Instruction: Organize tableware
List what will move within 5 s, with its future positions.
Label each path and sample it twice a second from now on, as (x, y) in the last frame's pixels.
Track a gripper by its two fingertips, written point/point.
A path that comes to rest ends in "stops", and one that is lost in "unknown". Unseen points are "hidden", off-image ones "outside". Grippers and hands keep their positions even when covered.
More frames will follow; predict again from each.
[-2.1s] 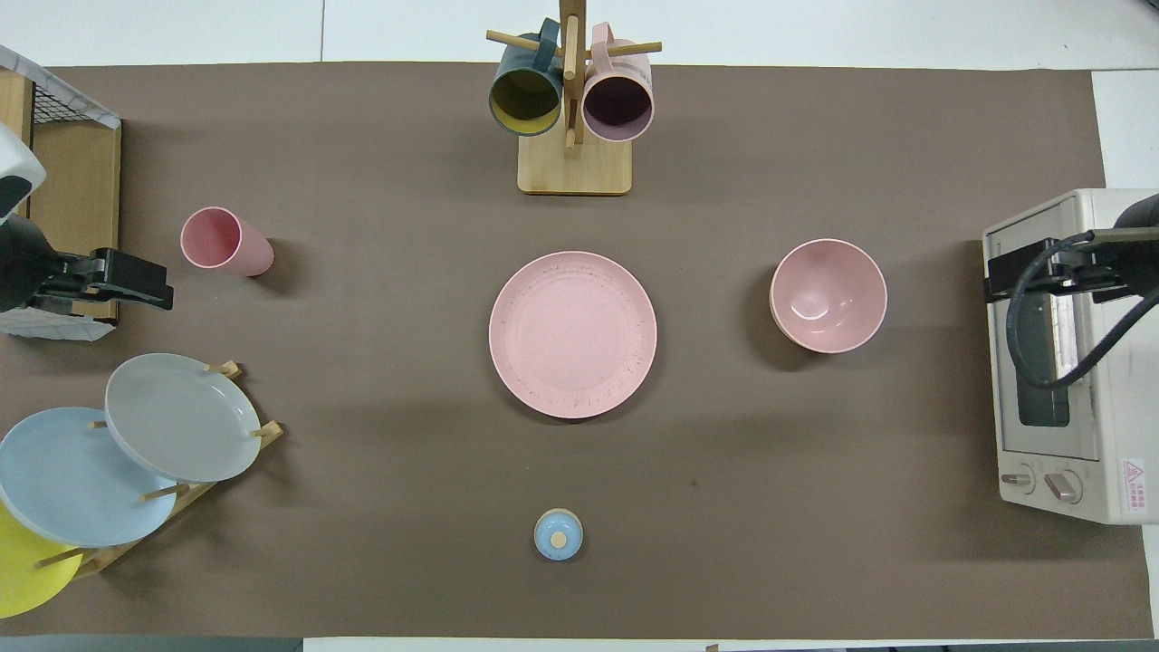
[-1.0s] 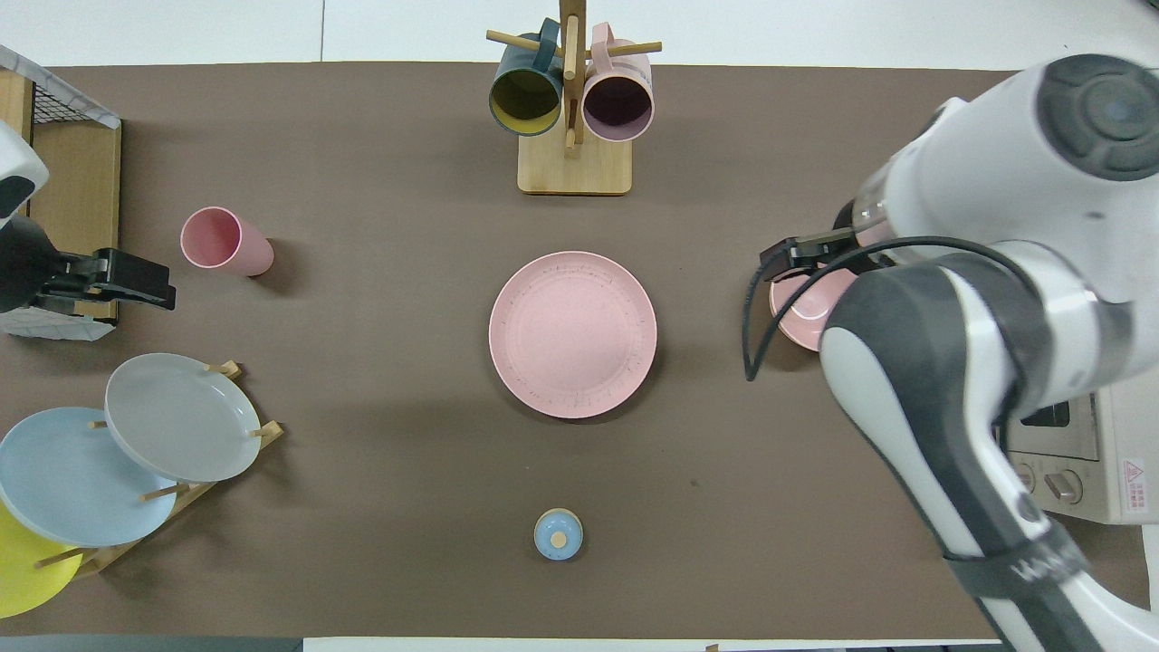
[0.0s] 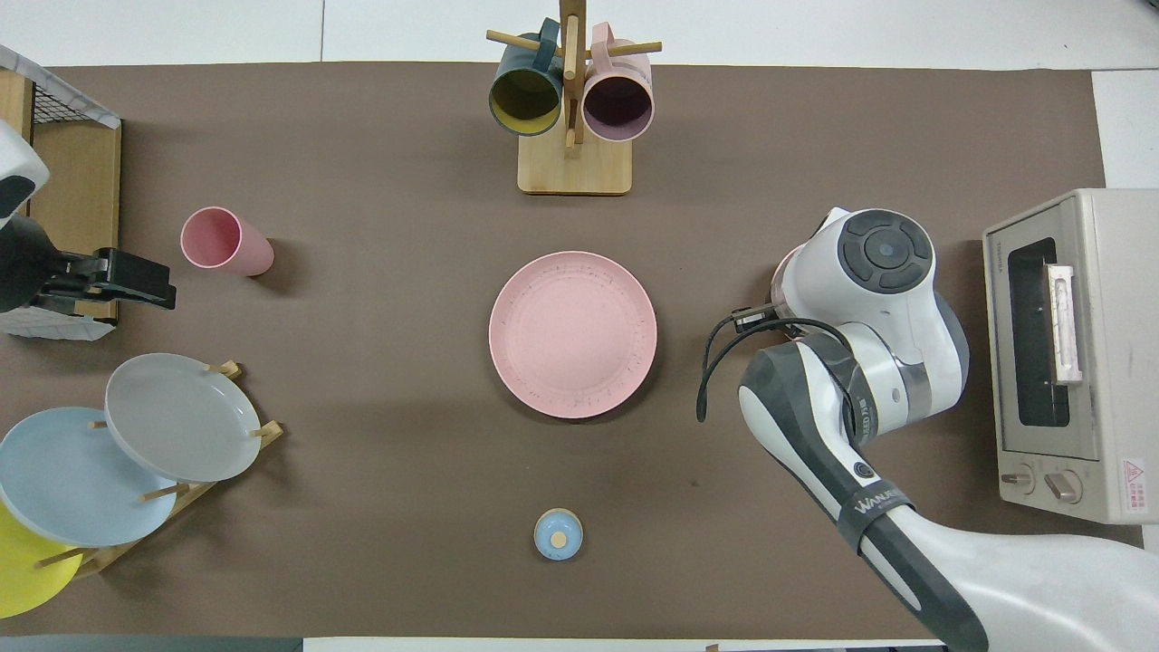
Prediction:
pink bowl: (828, 295) hidden hidden (561, 321) (575, 329) (578, 338) stops
pink cup: (226, 241) (226, 241) (226, 241) (226, 241) (226, 241) (226, 252) (222, 246) (212, 236) (296, 249) (471, 289) (548, 314)
robot's left gripper: (163, 296)/(66, 300) (162, 290)/(67, 295) (222, 243)/(141, 248) (263, 222)/(193, 231) (279, 239)/(213, 252) (264, 247)/(241, 252) (246, 243)/(242, 244) (225, 225)/(220, 226) (343, 229)/(338, 231) (509, 270)/(505, 272) (583, 299)/(579, 301)
robot's right gripper: (777, 316)/(760, 320) (726, 299)/(722, 300) (569, 317)/(566, 317) (500, 331)/(496, 332) (523, 347)/(520, 348) (529, 350)/(526, 351) (535, 345)/(506, 349) (696, 261)/(611, 269) (974, 223)/(875, 220) (1038, 288)/(940, 277) (1076, 261)/(980, 266)

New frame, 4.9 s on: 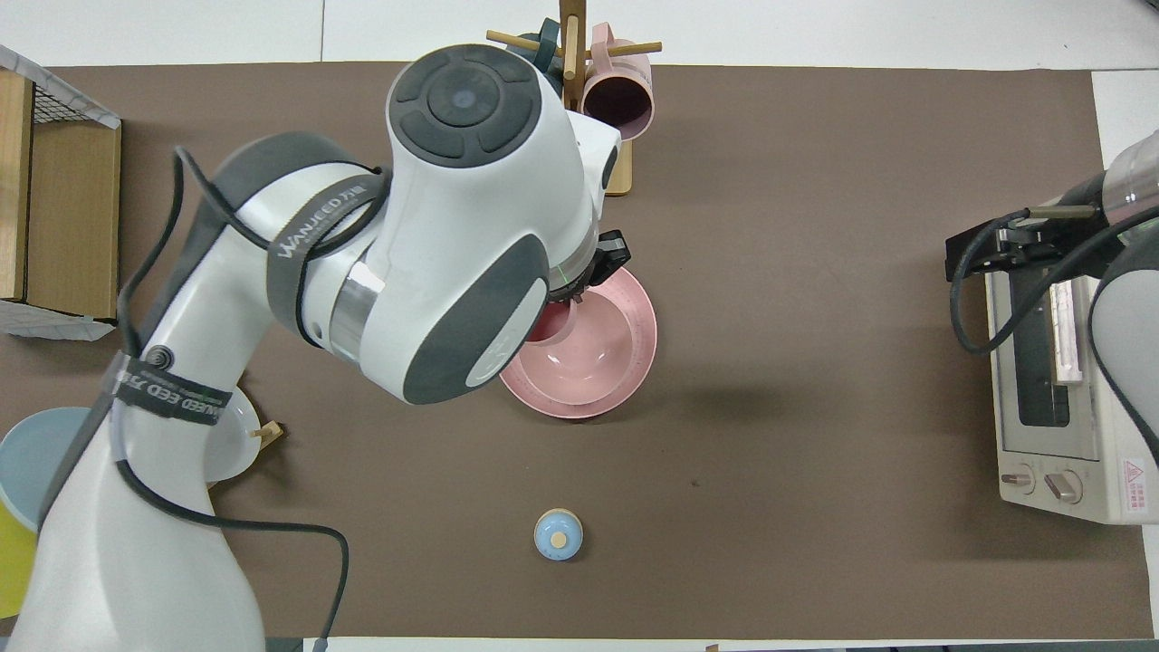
pink cup: (543, 310) (558, 322) hidden hidden (572, 337) stops
robot's left gripper: (576, 293)/(572, 294) (587, 312)/(583, 314) (588, 315)/(584, 317) (590, 317)/(587, 319) (597, 312)/(580, 321) (611, 293)/(547, 326) (501, 255)/(422, 292) (252, 234)/(158, 255) (196, 275)/(105, 285) (189, 283)/(96, 292) (159, 326)/(61, 337)
robot's right gripper: (1055, 265)/(959, 265) (1085, 269)/(989, 278) (1098, 271)/(1003, 281) (1117, 275)/(1019, 278) (1131, 271)/(1032, 273) (1136, 271)/(1036, 272) (1135, 270)/(1035, 272) (1138, 272)/(1037, 274) (1142, 273)/(1041, 274) (1144, 283)/(1041, 277) (1145, 282)/(1042, 277)

